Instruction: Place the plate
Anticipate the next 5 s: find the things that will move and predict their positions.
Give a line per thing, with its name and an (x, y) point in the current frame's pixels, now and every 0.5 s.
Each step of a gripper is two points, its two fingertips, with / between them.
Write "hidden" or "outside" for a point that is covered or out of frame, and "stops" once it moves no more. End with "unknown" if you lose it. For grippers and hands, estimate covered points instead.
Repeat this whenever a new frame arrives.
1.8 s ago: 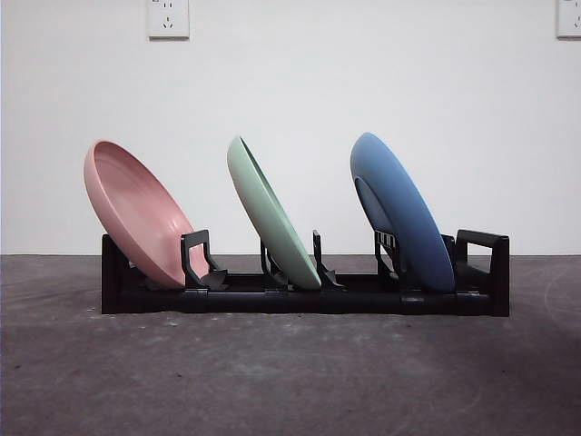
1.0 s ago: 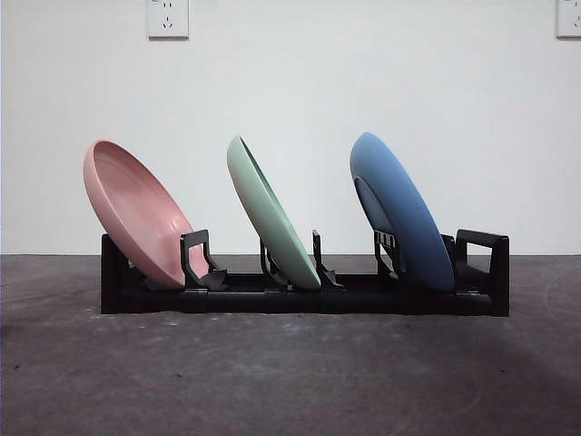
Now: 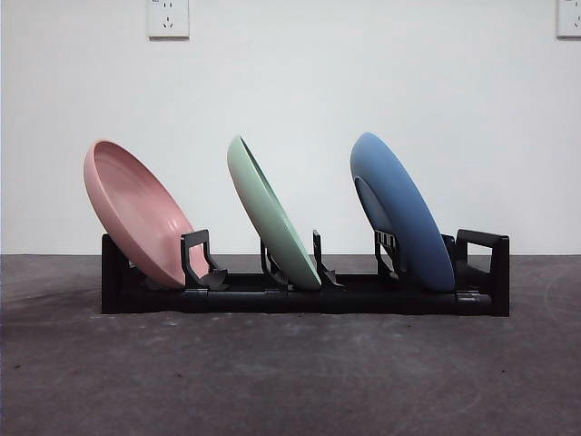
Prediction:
blue plate: (402, 213) (402, 213) (402, 213) (402, 213) (399, 192) (391, 95) (380, 13) (423, 29) (404, 119) (325, 252) (291, 317)
right gripper: outside (471, 18)/(523, 54) (397, 61)/(443, 92) (348, 126)/(384, 139) (353, 130)/(368, 128) (349, 28)/(358, 25) outside outside outside (315, 273)/(326, 260) (291, 353)/(301, 340)

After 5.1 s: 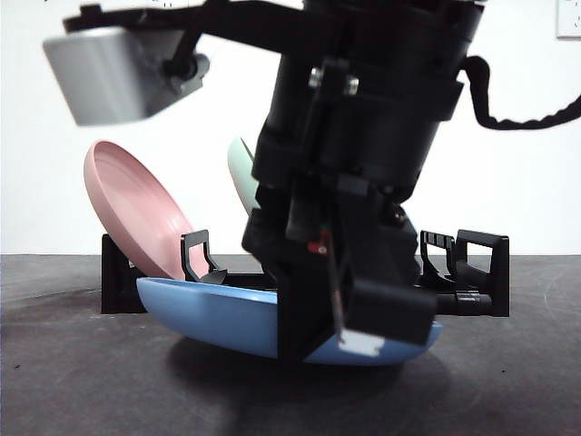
blue plate: (289, 323) (287, 353) stops
pink plate: (144, 215) (144, 215) (144, 215) (144, 215) (144, 215) (144, 215) (144, 215) (139, 204) (118, 157) (102, 115) (94, 87)
left gripper: outside outside outside (30, 57)/(93, 34) (68, 107)/(128, 105) (87, 146)/(124, 148) (98, 146)/(112, 148) (96, 135)/(105, 138) (79, 89)/(89, 93) (57, 48)/(69, 53) (34, 20)/(46, 24)
right gripper: (290, 360)/(300, 347) (307, 384)/(312, 404) (344, 82)/(370, 84) (498, 62)/(531, 64) (501, 62)/(536, 64) (503, 64)/(537, 66) (504, 65)/(538, 68) stops

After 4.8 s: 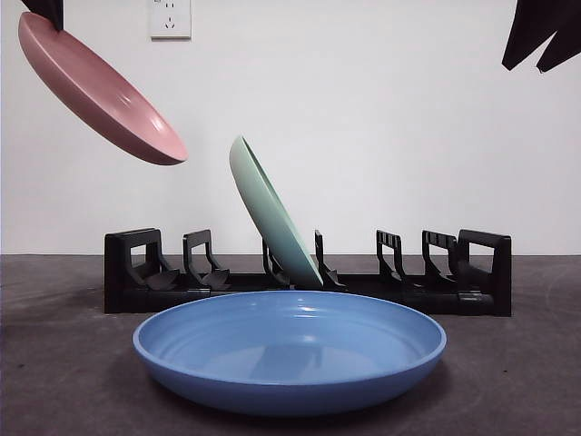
pink plate: (100, 90) (84, 82) (86, 119) (115, 201) (187, 242) (252, 291) (282, 327) (283, 335) stops
left gripper: (48, 26)/(60, 31) (11, 9)/(23, 11) outside (7, 144)/(19, 140) (76, 173)/(88, 171) (133, 232)/(145, 231) (153, 281)/(171, 267) (86, 201)/(122, 171) (15, 101)/(37, 68) (0, 80)/(14, 46) (0, 77)/(24, 44)
right gripper: (507, 69)/(540, 72) (507, 69)/(540, 72) (508, 71)/(542, 74) (510, 73)/(544, 75) (510, 73)/(545, 75) (510, 73)/(545, 75) (510, 73)/(545, 75) (500, 70)/(536, 75) (399, 51)/(433, 74) (276, 81)/(310, 110) (219, 133)/(250, 151)

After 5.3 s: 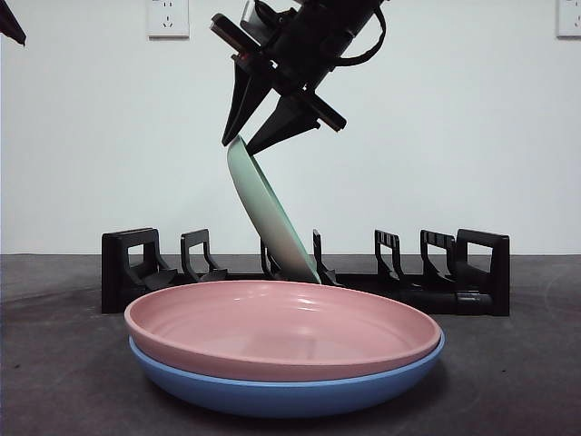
green plate: (271, 214) (265, 199) (264, 99) (289, 38) (393, 77) (417, 158) (367, 275) (298, 301) (276, 307) (287, 318) (287, 318)
right gripper: (224, 145)/(248, 154) (222, 135)/(234, 134) (221, 29)/(232, 27) outside outside (401, 114)/(398, 126) (393, 268)/(398, 282) (348, 301)/(356, 318) (315, 282)/(329, 307) (300, 206)/(326, 244) (398, 27)/(419, 29)

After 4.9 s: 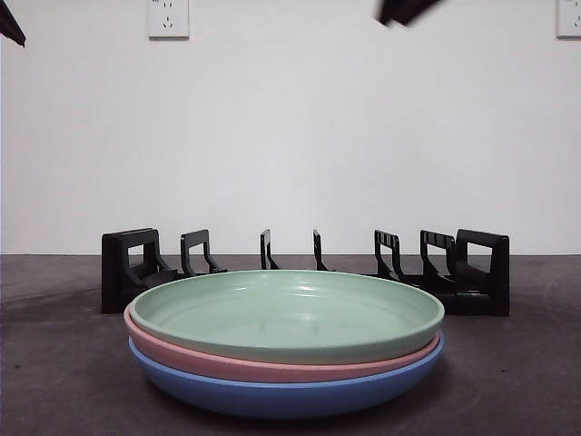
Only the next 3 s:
left gripper: (0, 77)/(24, 45) (0, 82)/(11, 50) (0, 79)/(4, 45) outside outside outside outside
right gripper: (382, 22)/(403, 25) (512, 61)/(531, 64) (556, 63)/(579, 67) (550, 56)/(579, 59) (550, 47)/(579, 50) (557, 39)/(579, 43) outside

